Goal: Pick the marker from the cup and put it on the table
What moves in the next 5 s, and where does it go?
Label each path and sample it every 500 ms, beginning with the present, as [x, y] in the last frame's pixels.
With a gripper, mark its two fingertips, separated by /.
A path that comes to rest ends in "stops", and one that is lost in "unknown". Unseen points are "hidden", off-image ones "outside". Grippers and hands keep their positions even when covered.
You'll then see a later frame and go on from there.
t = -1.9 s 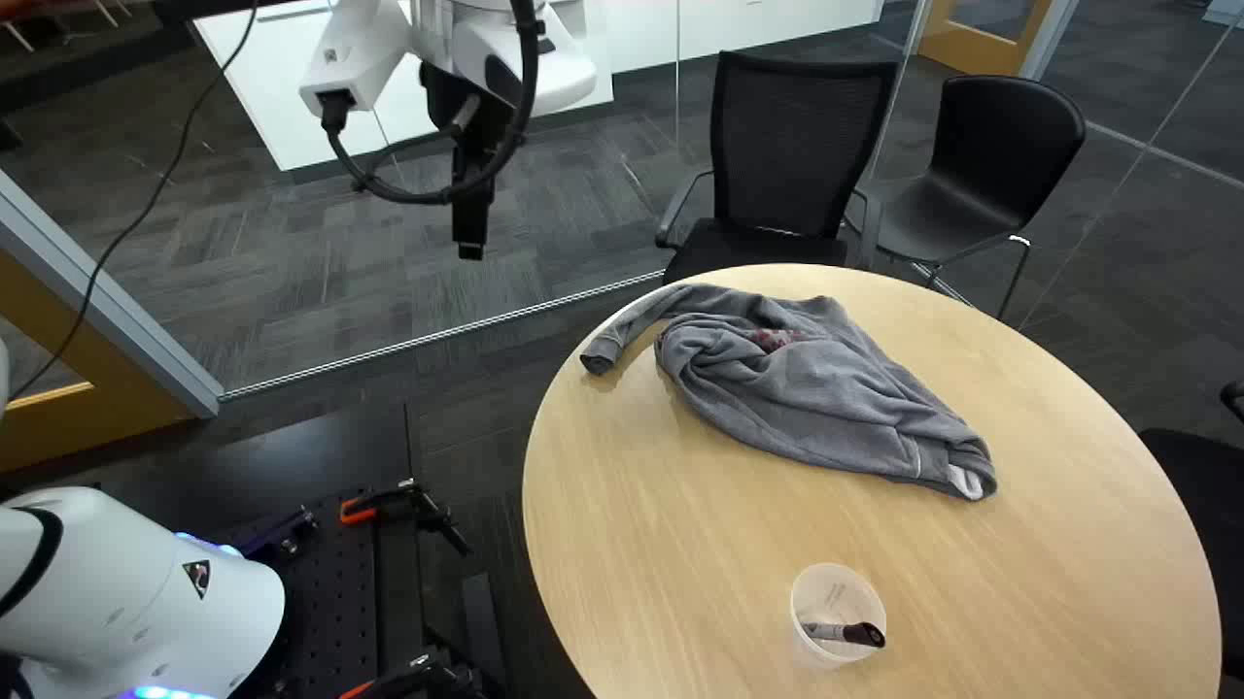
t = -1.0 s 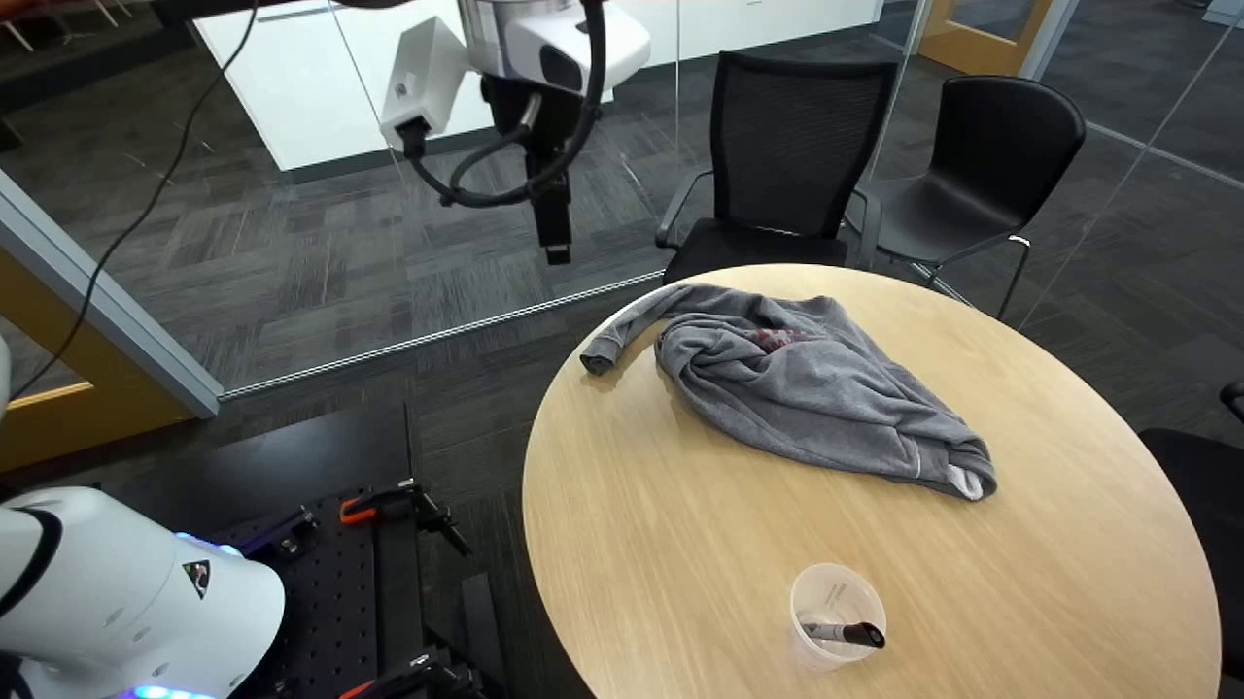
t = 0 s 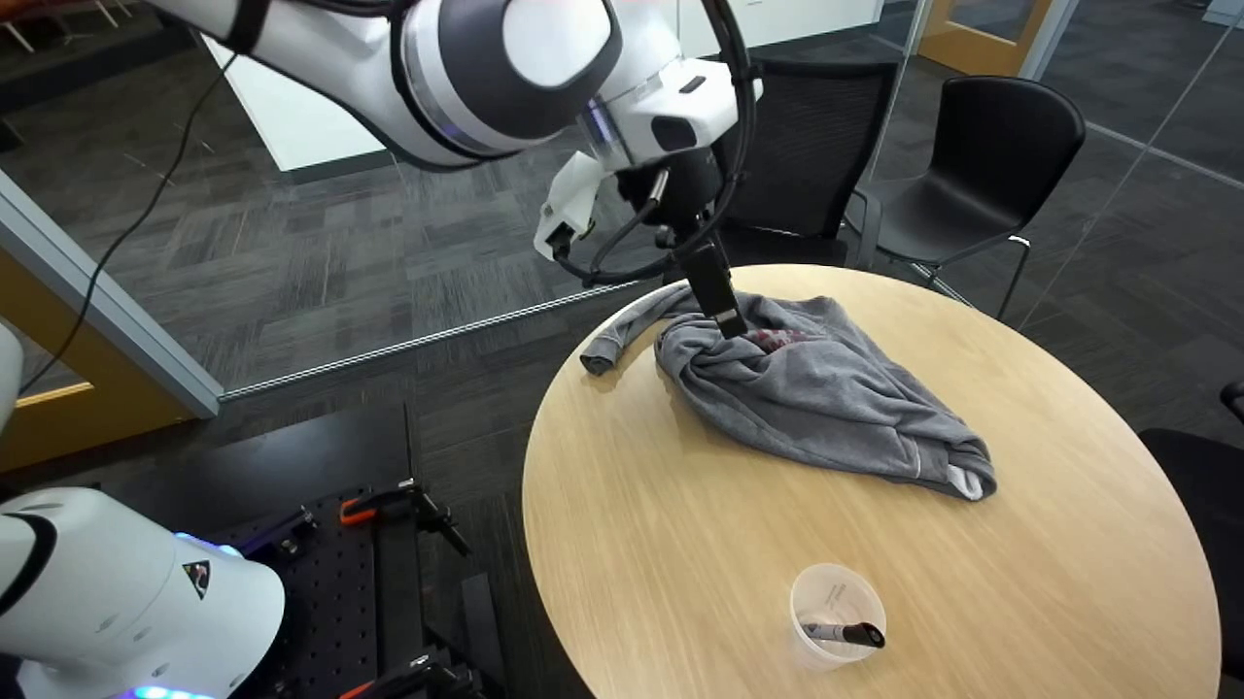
gripper: [739, 328]/[723, 279] [799, 334]/[802, 280] [772, 363]/[799, 311] [770, 370]/[800, 318] [792, 406]/[836, 350] [839, 470]/[892, 406] [861, 548]/[918, 481] [837, 592]/[895, 530] [839, 601]/[875, 560] [816, 613]/[853, 569] [817, 601]/[842, 559]

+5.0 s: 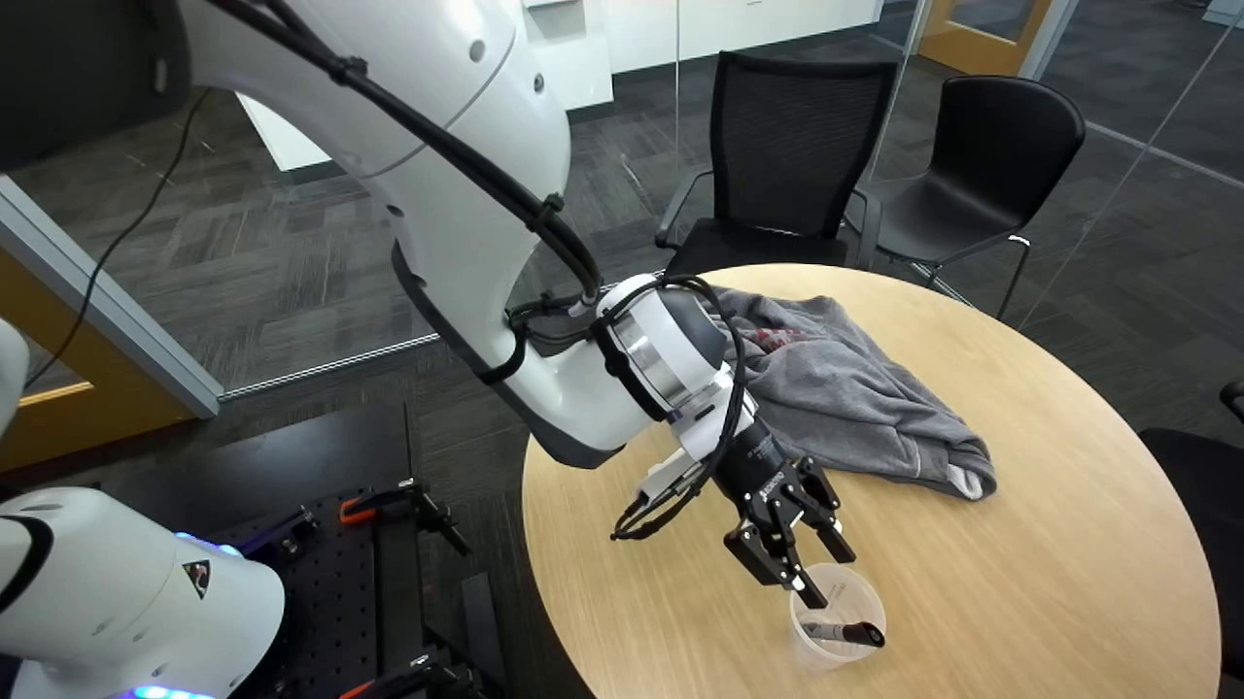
black-capped marker: [844, 633] [844, 633] [844, 633] [844, 633] [844, 633] [844, 633] [844, 633] [847, 626] [857, 603] [867, 580] [848, 533]
gripper: [817, 601]/[842, 559] [821, 592]/[839, 547] [822, 590]/[837, 547] [816, 609]/[832, 565] [826, 616]/[841, 571] [836, 621]/[851, 577] [850, 640]/[865, 595] [855, 642]/[865, 614] [859, 636]/[866, 620] [877, 595]/[883, 579] [880, 540]/[887, 523]

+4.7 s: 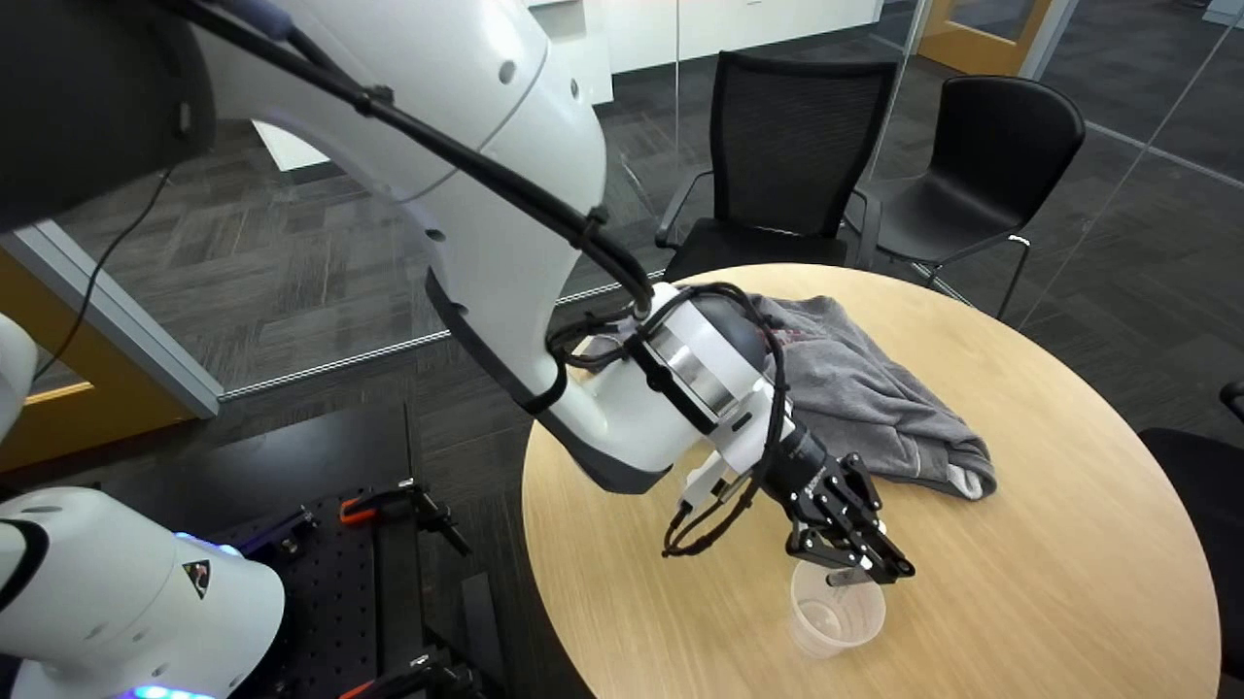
black-capped marker: [871, 573] [837, 514] [803, 455] [768, 461] [742, 496] [735, 503] [728, 508] [717, 516] [706, 524] stops
gripper: [884, 577]/[890, 560] [875, 514]/[884, 496] [830, 424]/[835, 407] [790, 452]/[793, 437] [764, 495]/[766, 481] [764, 499]/[765, 486] [750, 499]/[751, 487] [738, 517]/[738, 506] [736, 524]/[733, 514] [746, 526]/[739, 502] [764, 489]/[751, 454]

